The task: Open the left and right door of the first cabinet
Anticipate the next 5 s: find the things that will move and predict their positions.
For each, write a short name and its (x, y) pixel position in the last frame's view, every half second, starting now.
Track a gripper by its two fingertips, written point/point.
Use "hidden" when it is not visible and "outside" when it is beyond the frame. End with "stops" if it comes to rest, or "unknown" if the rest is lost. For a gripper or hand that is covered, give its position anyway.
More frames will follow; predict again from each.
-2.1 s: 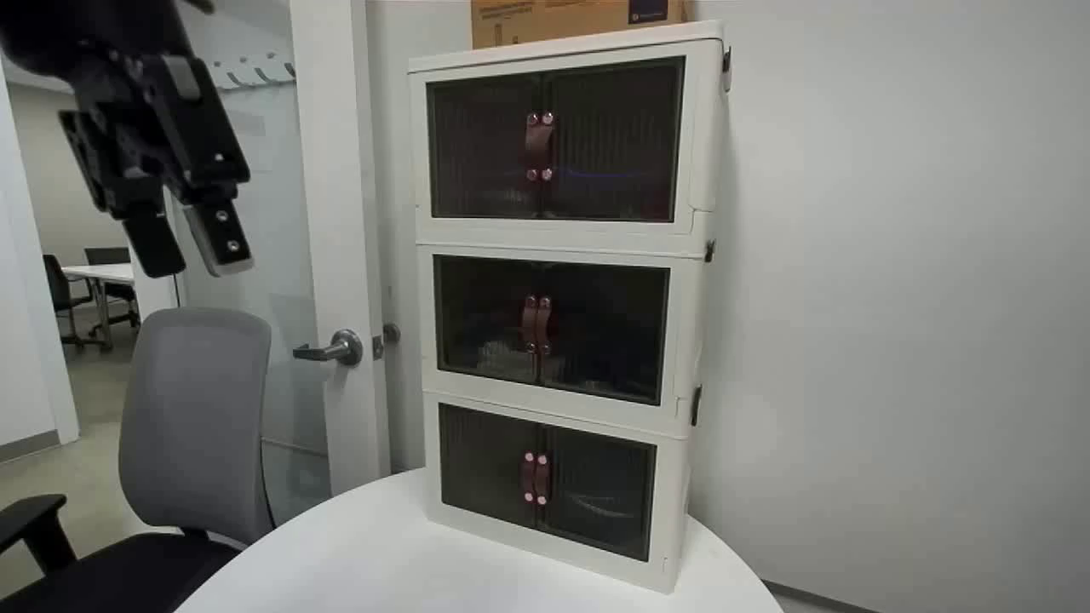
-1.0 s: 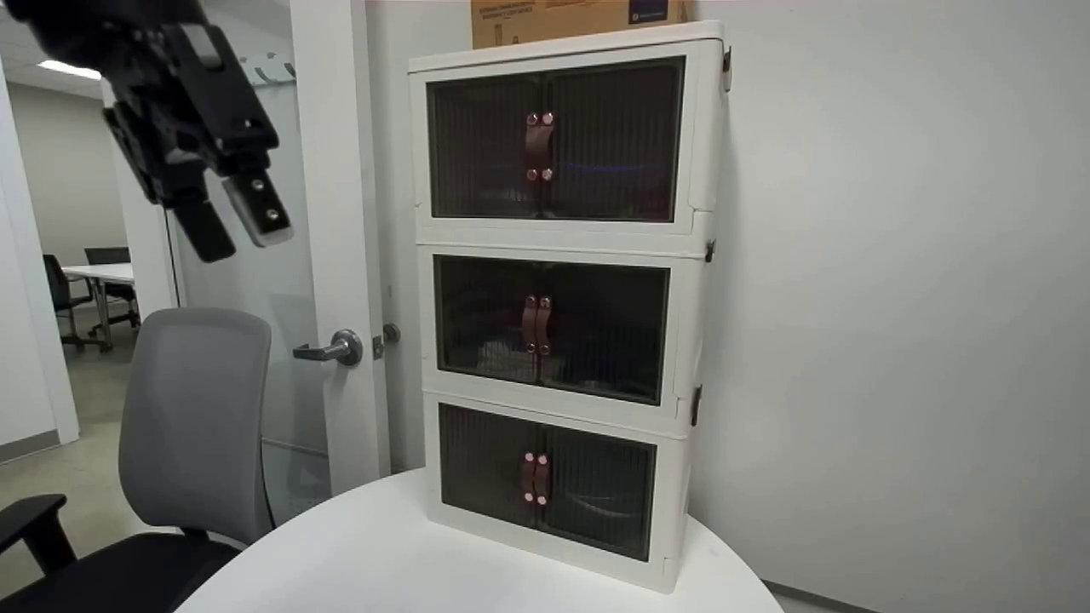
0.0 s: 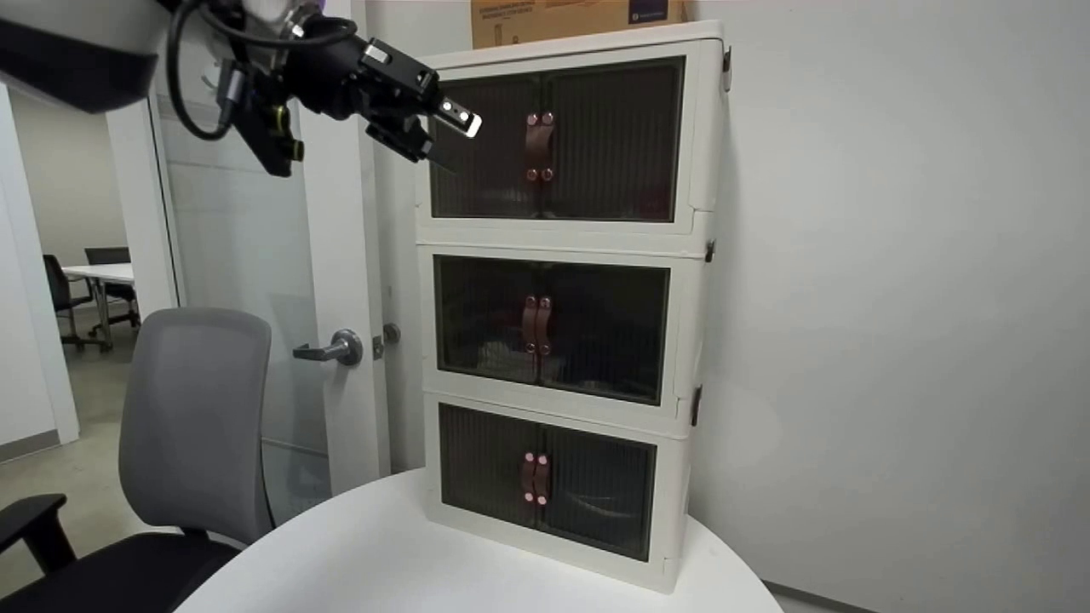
dark ribbed cabinet door: (484, 146) (484, 146) (484, 146) (484, 146) (484, 146) (484, 146) (484, 146) (484, 146) (481, 146) (479, 145) (450, 140)
gripper: (478, 129)/(464, 164) (519, 138)/(518, 159) (527, 155)/(529, 161) (524, 129)/(525, 132) (524, 133)/(524, 133) (535, 144)/(534, 146) (541, 147)/(539, 148) (540, 148)/(540, 148) (539, 149)/(539, 149) (530, 148)/(530, 148) (474, 139)/(474, 139)

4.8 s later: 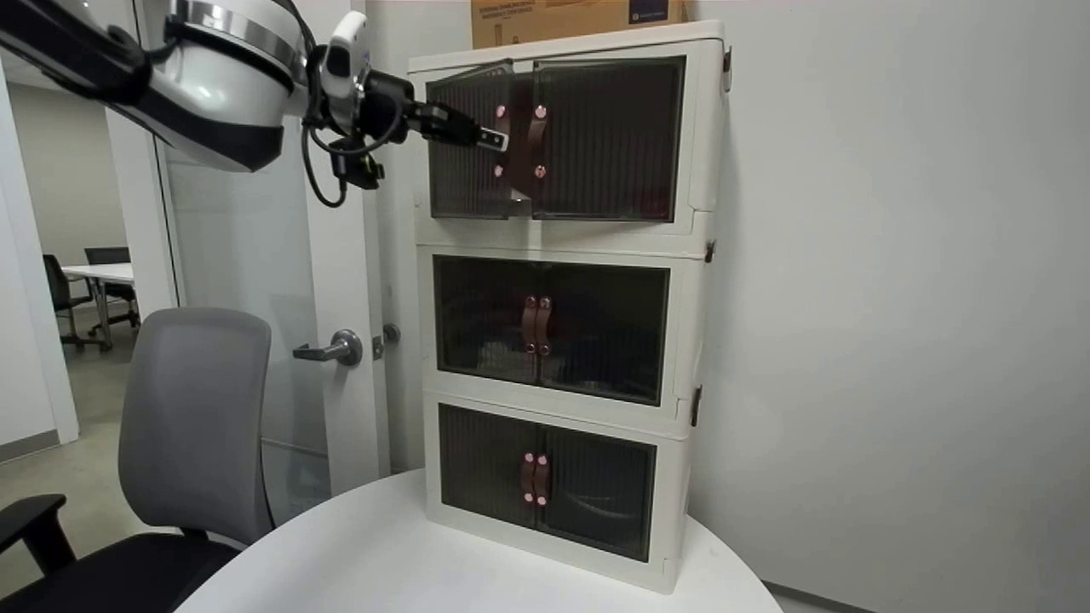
dark ribbed cabinet door: (470, 143) (420, 136) (390, 134) (385, 134) (392, 135) (382, 135) (372, 136) (364, 137) (360, 138) (362, 138) (389, 137)
gripper: (506, 143)/(506, 143) (407, 135)/(407, 136) (354, 130)/(354, 134) (356, 136)/(352, 144) (398, 146)/(386, 152) (401, 146)/(387, 152) (349, 149)/(336, 152) (312, 135)/(314, 143) (273, 130)/(300, 140) (253, 127)/(296, 137) (273, 115)/(328, 125)

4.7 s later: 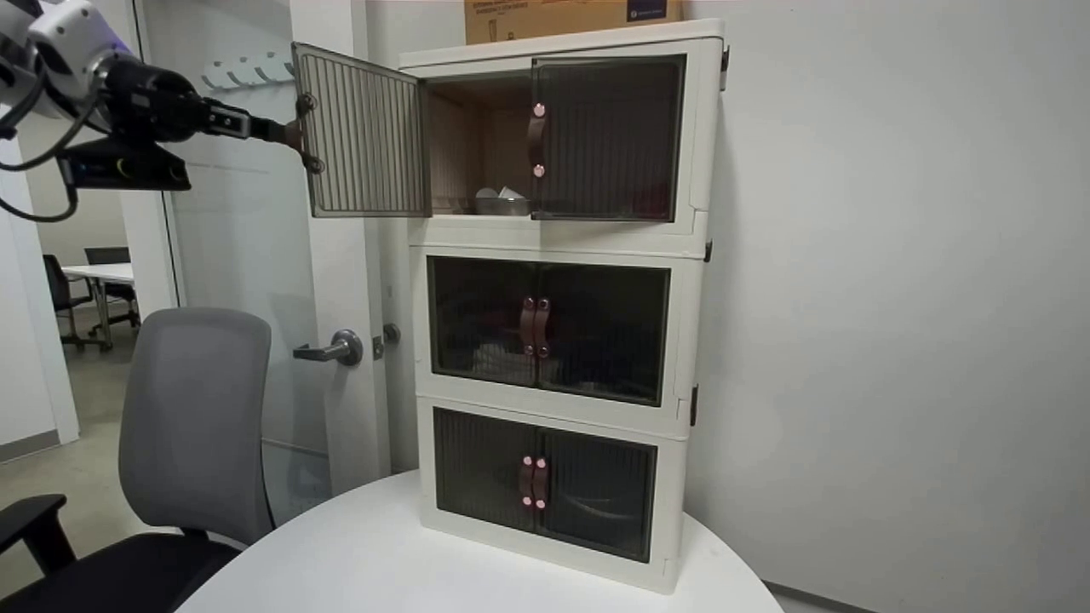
dark ribbed cabinet door: (363, 138) (402, 137) (441, 136) (445, 137) (450, 138) (457, 140) (453, 140) (445, 138) (436, 136) stops
gripper: (254, 125)/(301, 135) (300, 109)/(356, 120) (421, 94)/(451, 115) (440, 88)/(457, 117) (464, 73)/(459, 113) (465, 62)/(436, 106) (446, 87)/(396, 122) (431, 106)/(369, 135) (430, 107)/(368, 135) (450, 148)/(389, 171) (513, 152)/(451, 170)

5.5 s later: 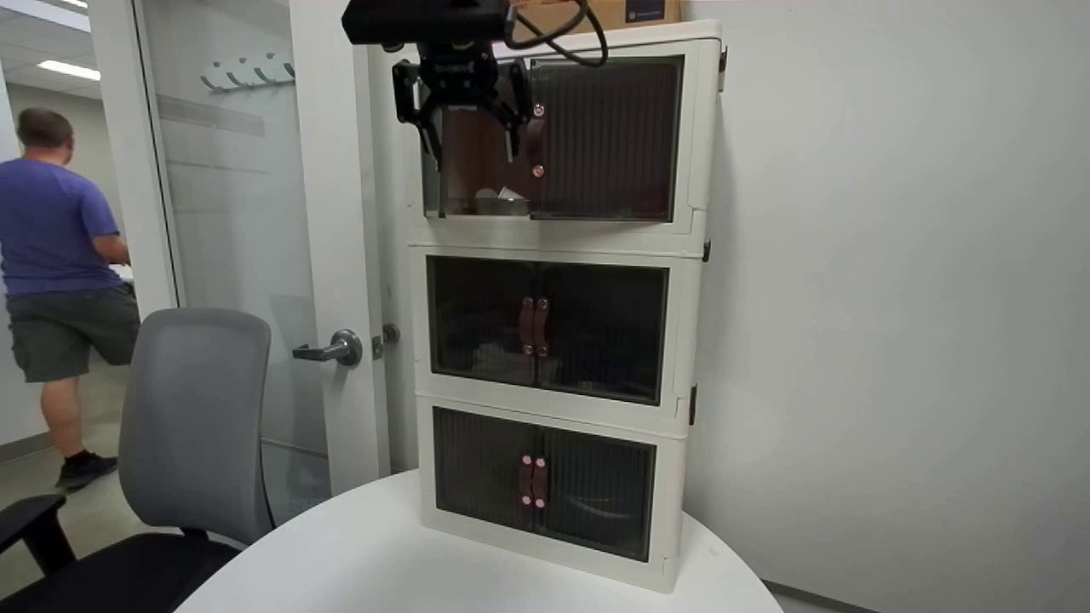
dark ribbed cabinet door: (433, 134) (411, 134) (371, 135) (358, 138) (368, 136) (377, 136) stops
gripper: (512, 162)/(443, 162) (468, 176)/(395, 164) (384, 200)/(310, 186) (324, 224)/(249, 211) (350, 232)/(279, 222) (343, 264)/(272, 246) (381, 256)/(315, 240) (484, 153)/(419, 153) (566, 124)/(496, 132) (589, 137)/(520, 145) (587, 130)/(519, 130)

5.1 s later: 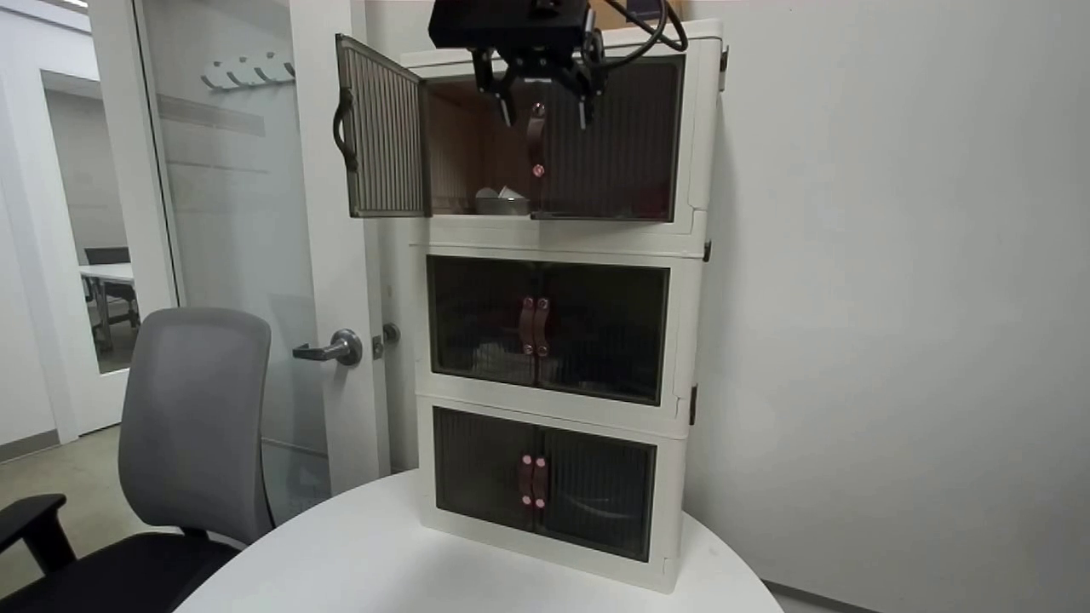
dark ribbed cabinet door: (605, 138) (605, 138) (605, 138) (605, 138) (605, 138) (614, 134) (630, 126) stops
gripper: (584, 129)/(517, 127) (568, 134)/(504, 128) (555, 167)/(511, 161) (548, 170)/(534, 168) (545, 168)/(532, 167) (544, 161)/(531, 161) (616, 100)/(598, 105) (533, 12)/(509, 31) (427, 72)/(402, 95) (389, 81)/(348, 101) (390, 71)/(338, 98)

